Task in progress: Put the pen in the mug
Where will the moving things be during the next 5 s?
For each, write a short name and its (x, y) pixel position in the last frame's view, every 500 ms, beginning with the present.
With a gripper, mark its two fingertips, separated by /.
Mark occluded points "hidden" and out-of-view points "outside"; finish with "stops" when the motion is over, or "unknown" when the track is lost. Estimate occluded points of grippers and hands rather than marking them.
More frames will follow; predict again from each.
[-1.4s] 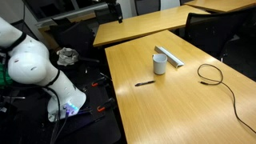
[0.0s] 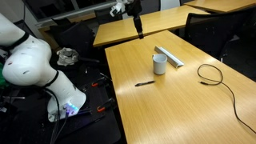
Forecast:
black pen: (145, 83) (145, 83) (145, 83) (145, 83) (145, 83) (145, 84) (146, 86) (141, 82) (141, 68) (141, 55) (144, 48)
gripper: (142, 38)/(140, 32) (138, 63)/(137, 56) (137, 69)/(135, 61) (141, 74)/(139, 65) (144, 81)/(142, 71) (147, 87)/(144, 79) (147, 86)/(146, 84) (141, 83)/(141, 82) (141, 69)/(141, 68) (142, 55)/(143, 53) (142, 45)/(143, 44)

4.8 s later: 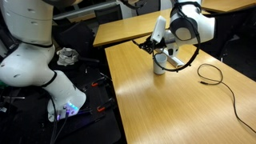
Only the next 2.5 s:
black pen: (141, 47) (147, 49) (154, 53) (160, 61) (161, 65) (160, 66)
gripper: (140, 48)/(140, 46) (147, 47)/(147, 45) (153, 53)/(153, 52) (159, 57)/(161, 52) (171, 51)/(169, 43) (179, 45)/(173, 38)

